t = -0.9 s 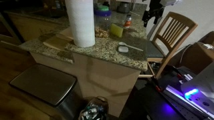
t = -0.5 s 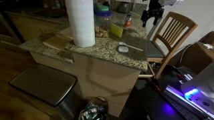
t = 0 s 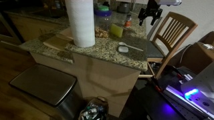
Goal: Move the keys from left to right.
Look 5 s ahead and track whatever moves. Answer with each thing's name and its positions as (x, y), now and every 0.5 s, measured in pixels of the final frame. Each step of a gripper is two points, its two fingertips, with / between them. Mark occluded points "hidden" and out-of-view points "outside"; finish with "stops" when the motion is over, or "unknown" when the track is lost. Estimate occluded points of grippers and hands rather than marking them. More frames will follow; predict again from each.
keys: (120, 27) (120, 27) (120, 27) (120, 27) (120, 27) (120, 27) (121, 27) hidden hidden hidden (138, 9)
black robot gripper: (140, 26)/(152, 25) (137, 28)/(148, 28) (129, 26)/(140, 28) (120, 25)/(131, 28) (115, 24)/(124, 29) (115, 24)/(123, 28) (118, 26)/(122, 27) outside outside outside (138, 7)/(140, 8)

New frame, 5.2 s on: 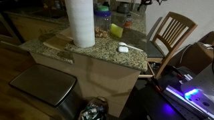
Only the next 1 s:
keys: (138, 9) (136, 16) (134, 23)
black robot gripper: (138, 7)/(140, 8) (136, 14)/(138, 15) (134, 22)/(136, 22)

